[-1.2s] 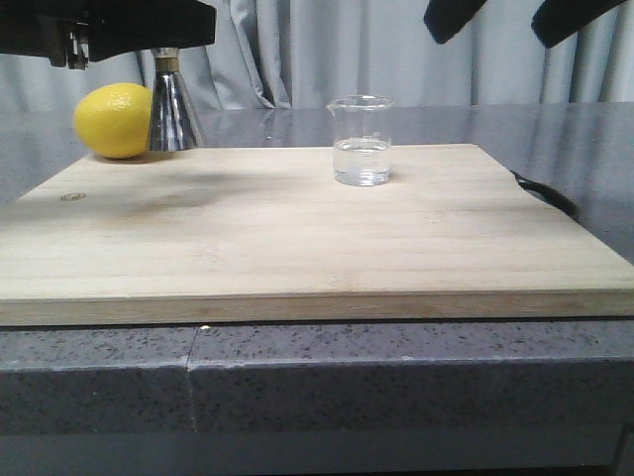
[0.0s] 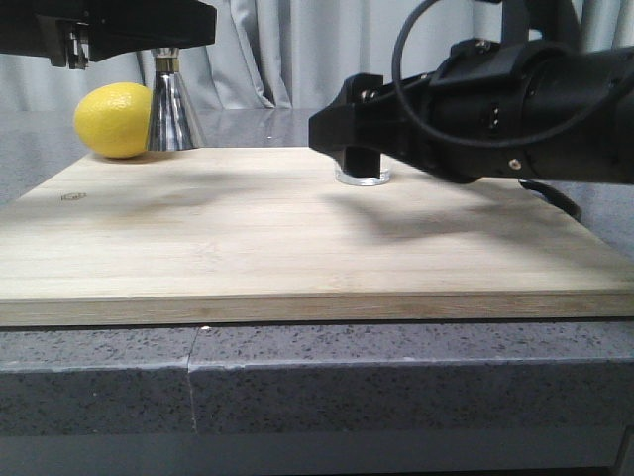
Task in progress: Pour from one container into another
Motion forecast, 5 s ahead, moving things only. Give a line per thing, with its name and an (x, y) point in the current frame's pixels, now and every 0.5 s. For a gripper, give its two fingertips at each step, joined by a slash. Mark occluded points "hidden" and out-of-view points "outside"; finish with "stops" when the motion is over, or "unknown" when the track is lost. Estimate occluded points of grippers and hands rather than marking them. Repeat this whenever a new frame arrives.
small clear glass beaker: (362, 141) (362, 141) (361, 141) (363, 120) (377, 20) hidden hidden hidden hidden hidden hidden
robot's right gripper: (319, 127)/(391, 127) (310, 147)/(376, 140) (317, 153)/(366, 146) (324, 132)/(365, 127) (339, 17)/(381, 10) outside outside outside outside outside outside

